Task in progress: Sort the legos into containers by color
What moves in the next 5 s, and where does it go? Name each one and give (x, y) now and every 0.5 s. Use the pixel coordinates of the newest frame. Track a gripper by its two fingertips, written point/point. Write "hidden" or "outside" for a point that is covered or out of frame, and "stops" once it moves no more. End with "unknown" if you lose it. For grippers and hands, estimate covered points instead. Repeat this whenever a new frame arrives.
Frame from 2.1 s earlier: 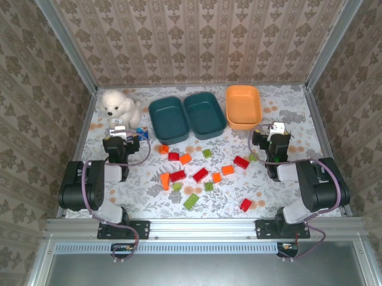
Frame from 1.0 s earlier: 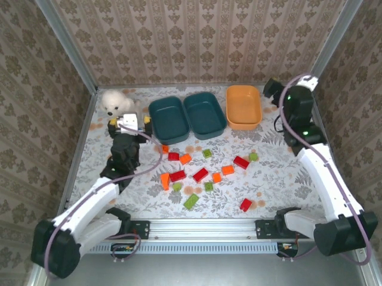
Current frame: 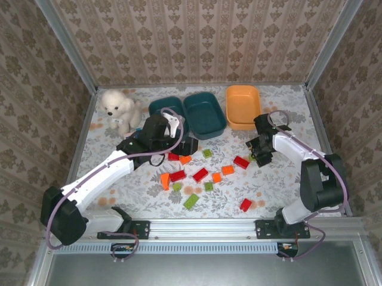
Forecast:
small green lego: (252, 157) hidden hidden hidden hidden (243, 113) hidden hidden hidden hidden hidden
robot's left gripper: (178, 138)/(196, 143) (182, 135)/(200, 141) (180, 132)/(199, 137) (169, 123)/(188, 122) (163, 126)/(183, 124) (143, 151)/(162, 144) (150, 155)/(167, 154) (157, 150)/(169, 150) (159, 150)/(168, 150) (158, 148)/(165, 148) (158, 129)/(165, 129)
robot's right gripper: (251, 150)/(258, 162) (250, 152)/(253, 159) (249, 129)/(252, 133) (239, 110)/(243, 113) (239, 110)/(247, 115) (219, 86)/(232, 90) (205, 139)/(218, 140) (204, 134)/(216, 134) (204, 133)/(216, 133) (203, 133)/(215, 133) (200, 129)/(212, 129)

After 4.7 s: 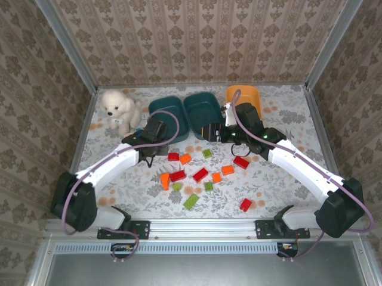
small red lego: (245, 205) (245, 205) (245, 205) (245, 205) (245, 205) (245, 205) (244, 203) (241, 195) (234, 181) (203, 125) (204, 125)
robot's left gripper: (155, 146)/(163, 146) (163, 119)/(169, 118) (164, 122)/(170, 121) (162, 118)/(174, 117) (149, 101)/(164, 99) (160, 144)/(174, 144) (163, 153)/(176, 156) (163, 154)/(176, 157) (161, 151)/(175, 152) (153, 132)/(166, 128) (153, 130)/(166, 127)
robot's right gripper: (203, 132)/(215, 132) (200, 129)/(212, 129) (202, 129)/(214, 129) (204, 129)/(216, 130) (220, 135)/(235, 136) (242, 170)/(258, 175) (243, 197)/(258, 206) (241, 201)/(250, 208) (228, 169)/(234, 172) (201, 122)/(207, 124) (201, 124)/(207, 125)

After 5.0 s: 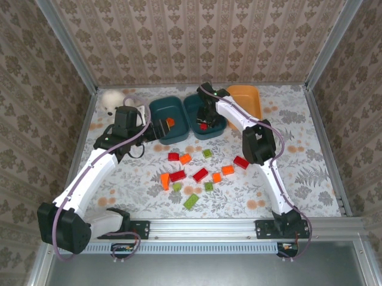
rectangular orange lego: (227, 170) (227, 170) (227, 170) (227, 170) (227, 170) hidden hidden hidden hidden (168, 135) (168, 135)
robot's left gripper: (153, 130)/(166, 127) (152, 130)/(166, 126) (154, 138)/(168, 136) (155, 166)/(170, 164) (205, 154)/(217, 161) (227, 159)/(236, 171) (224, 166)/(230, 176) (224, 166)/(228, 171) (207, 131)/(213, 135) (171, 127)/(177, 129) (166, 133)/(172, 135)
robot's right gripper: (201, 123)/(207, 125) (198, 118)/(209, 121) (210, 95)/(223, 97) (213, 151)/(225, 149) (236, 142)/(250, 143) (263, 137)/(281, 144) (263, 140)/(282, 146) (263, 140)/(281, 146) (255, 135)/(273, 141) (237, 131)/(253, 137) (233, 132)/(248, 138)

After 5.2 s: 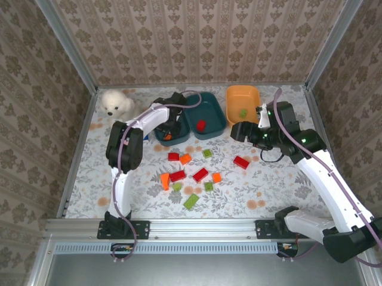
small green lego: (177, 187) hidden hidden hidden hidden hidden hidden (237, 119) stops
robot's left gripper: (163, 131)/(173, 135) (152, 123)/(166, 123) (121, 162)/(136, 156) (116, 172)/(131, 166) (117, 173)/(132, 167) (136, 158)/(151, 155) (157, 140)/(172, 138) (163, 141)/(178, 140) (190, 138)/(204, 143) (230, 152)/(243, 163) (231, 153)/(248, 165)
robot's right gripper: (232, 133)/(248, 138) (205, 159)/(220, 154) (176, 195)/(189, 184) (172, 193)/(185, 185) (175, 188)/(182, 184) (205, 138)/(213, 137) (235, 117)/(242, 119) (232, 119)/(242, 122) (239, 104)/(252, 108) (267, 128)/(286, 136) (273, 139)/(293, 147)

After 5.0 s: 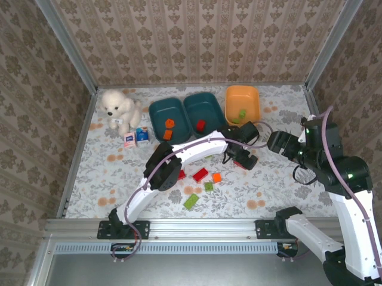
long red lego: (241, 162) (241, 162) hidden hidden (233, 156) hidden hidden hidden hidden hidden (213, 124)
robot's left gripper: (231, 153)/(248, 165) (231, 157)/(247, 166) (231, 156)/(243, 164) (209, 115)/(224, 118) (222, 152)/(241, 159) (223, 153)/(241, 161) (224, 153)/(236, 159) (224, 148)/(236, 154) (204, 119)/(217, 121) (205, 124)/(217, 123) (206, 128)/(218, 125)
robot's right gripper: (273, 139)/(293, 147) (274, 139)/(295, 148) (274, 139)/(295, 147) (265, 138)/(284, 145) (264, 138)/(284, 146) (265, 138)/(284, 146) (264, 139)/(284, 147) (264, 139)/(284, 147) (262, 139)/(281, 146) (260, 138)/(279, 146) (258, 136)/(277, 144)

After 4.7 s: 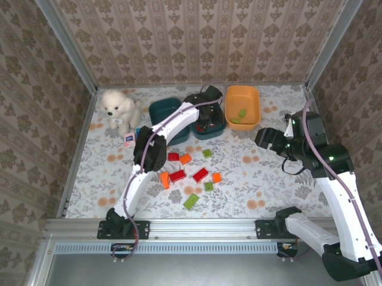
long green lego: (191, 201) (191, 201) (191, 201) hidden hidden hidden (191, 202) (190, 203) hidden (238, 108) hidden
robot's left gripper: (206, 126)/(218, 124) (206, 127)/(219, 123) (204, 122)/(220, 118) (165, 112)/(185, 104) (128, 151)/(148, 142) (111, 168)/(132, 157) (109, 169)/(129, 159) (113, 167)/(133, 158) (136, 152)/(155, 145) (163, 135)/(182, 132) (167, 132)/(186, 128)
robot's right gripper: (259, 137)/(278, 145) (258, 135)/(277, 143) (256, 134)/(275, 142) (218, 155)/(236, 150) (195, 202)/(206, 188) (187, 211)/(202, 194) (186, 209)/(198, 195) (188, 205)/(198, 194) (209, 138)/(223, 134) (236, 111)/(248, 114) (232, 101)/(242, 105)

